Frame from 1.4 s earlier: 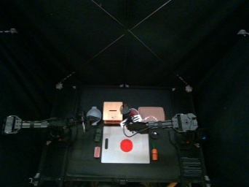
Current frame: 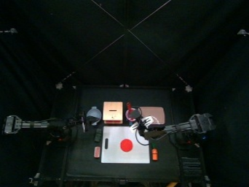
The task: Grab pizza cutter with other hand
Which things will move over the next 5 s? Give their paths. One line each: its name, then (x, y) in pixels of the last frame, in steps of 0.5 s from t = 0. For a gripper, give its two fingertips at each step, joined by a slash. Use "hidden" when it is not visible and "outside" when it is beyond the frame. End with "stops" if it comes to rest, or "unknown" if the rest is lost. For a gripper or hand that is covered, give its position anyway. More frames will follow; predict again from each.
blue and red pizza cutter: hidden (135, 124) (135, 131) (134, 131) (132, 129) (129, 130) (125, 136) (121, 139) stops
robot's left gripper: (99, 119)/(99, 119) (100, 118)/(100, 118) (100, 120)/(100, 120) (103, 123)/(103, 123) (103, 123)/(103, 123) (110, 128)/(110, 132) (119, 133)/(118, 141) (120, 138)/(119, 146) (119, 137)/(119, 145) (119, 140)/(119, 144) (119, 142)/(118, 147)
robot's right gripper: (136, 119)/(139, 118) (141, 125)/(142, 123) (141, 133)/(141, 130) (139, 133)/(139, 130) (136, 129)/(136, 126) (136, 134)/(136, 130) (130, 139)/(130, 136) (126, 142)/(126, 139) (126, 142)/(126, 139) (126, 142)/(126, 139) (127, 145)/(126, 142)

